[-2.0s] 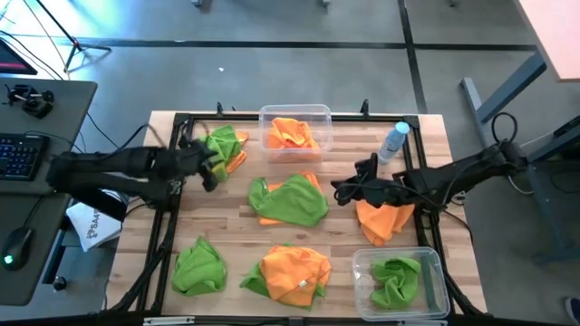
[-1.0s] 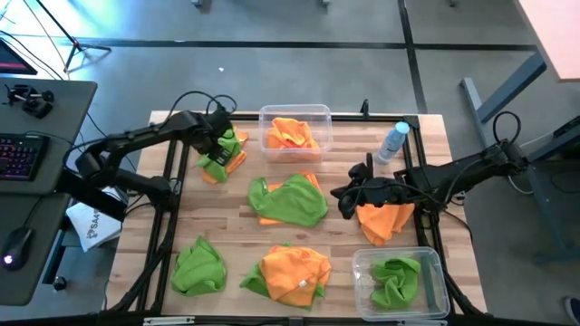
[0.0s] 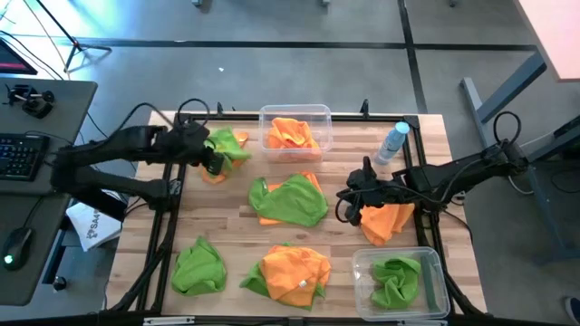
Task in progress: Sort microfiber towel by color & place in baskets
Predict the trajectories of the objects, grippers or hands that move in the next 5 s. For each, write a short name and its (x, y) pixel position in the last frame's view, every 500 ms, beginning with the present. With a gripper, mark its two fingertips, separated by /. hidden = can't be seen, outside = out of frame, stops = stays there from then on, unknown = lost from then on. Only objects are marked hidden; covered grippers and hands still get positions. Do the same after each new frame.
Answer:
green microfiber towel: (225, 149) (257, 170) (297, 184) (315, 190) (314, 193) (314, 192) (313, 196) (314, 187) (315, 187) (324, 184) (338, 179)
robot's left gripper: (221, 155)/(221, 155) (255, 156)/(255, 156) (301, 162)/(301, 162) (335, 171)/(335, 171) (332, 170)/(332, 170) (327, 168)/(327, 168) (321, 167)/(321, 167) (327, 165)/(327, 165) (328, 169)/(329, 170) (305, 166)/(306, 170) (268, 180)/(269, 184)
robot's right gripper: (337, 196)/(337, 196) (334, 188)/(334, 187) (323, 188)/(323, 176) (310, 187)/(312, 169) (309, 181)/(309, 180) (308, 184)/(309, 178) (309, 188)/(310, 169) (308, 177)/(311, 159) (310, 169)/(310, 169) (321, 172)/(322, 171) (337, 167)/(337, 167)

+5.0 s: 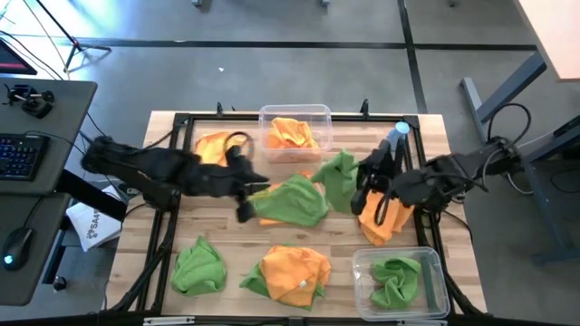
green microfiber towel: (338, 179) (353, 222) (394, 284) (392, 285) (390, 286) (395, 283) (395, 283) (394, 282) (392, 284) stops
robot's left gripper: (268, 180)/(269, 184) (228, 187)/(228, 190) (222, 201)/(222, 204) stops
robot's right gripper: (337, 167)/(337, 167) (352, 216)/(352, 216) (398, 284)/(398, 284) (379, 261)/(379, 261) (401, 282)/(401, 282) (394, 284)/(394, 284) (388, 287)/(388, 287) (385, 283)/(386, 283) (388, 290)/(396, 286) (385, 273)/(394, 268) (359, 242)/(362, 241)

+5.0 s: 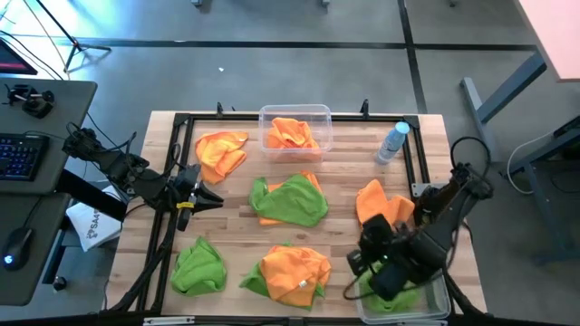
green microfiber towel: (290, 201) (290, 201) (290, 201) (290, 201) (290, 201) (290, 201) (291, 201) (294, 197) (298, 189) (302, 182) (312, 180)
robot's left gripper: (223, 202)/(223, 205) (225, 204)/(225, 207) (230, 202)/(230, 206) (234, 159)/(236, 162) (237, 149)/(241, 152) (255, 165)/(258, 169) (263, 190)/(266, 194) (268, 198)/(270, 203) (276, 193)/(276, 193) (291, 175)/(291, 175) (314, 176)/(314, 176)
robot's right gripper: (359, 242)/(362, 241) (351, 218)/(351, 218) (353, 208)/(353, 208) (357, 188)/(357, 188) (356, 189)/(356, 189) (356, 189)/(356, 189) (356, 188)/(356, 188) (355, 189)/(355, 189) (353, 189)/(353, 189) (341, 184)/(343, 181) (322, 188)/(327, 176)

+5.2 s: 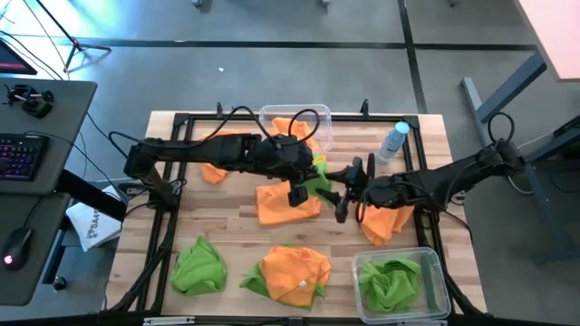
green microfiber towel: (317, 181) (318, 187) (319, 187) (350, 214) (380, 242) (401, 270) (406, 269) (402, 277) (399, 278) stops
robot's left gripper: (317, 174)/(317, 174) (317, 174)/(317, 174) (314, 173)/(315, 179) (288, 180)/(289, 186) (251, 190)/(252, 195) (243, 194)/(243, 199) (235, 196)/(235, 202) (231, 206)/(231, 212) stops
robot's right gripper: (316, 189)/(322, 176) (317, 180)/(317, 179) (318, 181)/(319, 181) (345, 187)/(345, 187) (387, 237)/(387, 237) (399, 272)/(399, 272) (388, 283)/(388, 283) (385, 300)/(385, 300) (382, 290)/(387, 288) (388, 288)/(400, 282) (358, 266)/(371, 260)

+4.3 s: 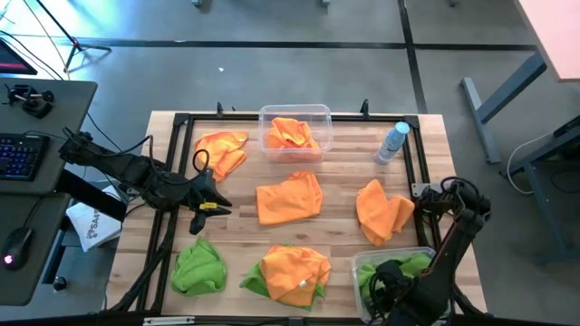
orange microfiber towel: (382, 213) (382, 213) (382, 213) (382, 213) (382, 213) (368, 211) (338, 193) (313, 141) (292, 118) (285, 121) (290, 128)
robot's left gripper: (231, 206)/(231, 212) (232, 206)/(231, 212) (232, 204)/(231, 210) (223, 204)/(222, 209) (225, 195)/(224, 200) (226, 185)/(226, 190) (231, 175)/(232, 180) (245, 182)/(246, 188) (243, 174)/(245, 179) (233, 162)/(235, 167) (229, 154)/(231, 159)
robot's right gripper: (384, 295)/(393, 291) (375, 283)/(389, 276) (341, 240)/(354, 234) (354, 215)/(365, 207) (371, 215)/(383, 210) (366, 217)/(375, 214) (339, 199)/(340, 199) (321, 148)/(321, 148) (299, 121)/(299, 121) (291, 125)/(291, 125) (292, 139)/(292, 139)

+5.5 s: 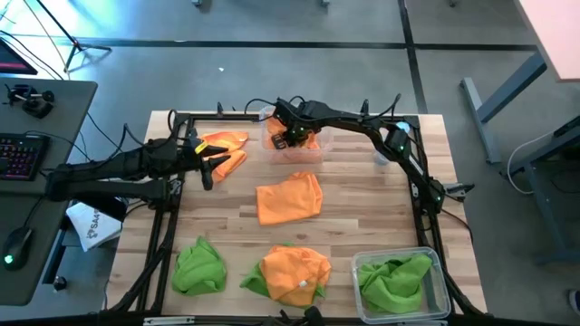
orange towel with white tag: (294, 274) (294, 274) (294, 274) (294, 274) (294, 274) (294, 274) (294, 274) (294, 274) (293, 275) (292, 273) (281, 219)
robot's left gripper: (228, 150)/(230, 155) (228, 149)/(230, 154) (228, 149)/(230, 154) (242, 165)/(244, 170) (266, 201)/(267, 207) (263, 252)/(266, 257) (263, 258)/(266, 263) (270, 261)/(272, 265) (267, 262)/(270, 266) (271, 257)/(271, 257) (270, 208)/(270, 208)
robot's right gripper: (289, 144)/(292, 142) (288, 131)/(297, 125) (305, 132)/(311, 128) (329, 149)/(335, 146) (348, 163)/(353, 159) (348, 165)/(353, 160) stops

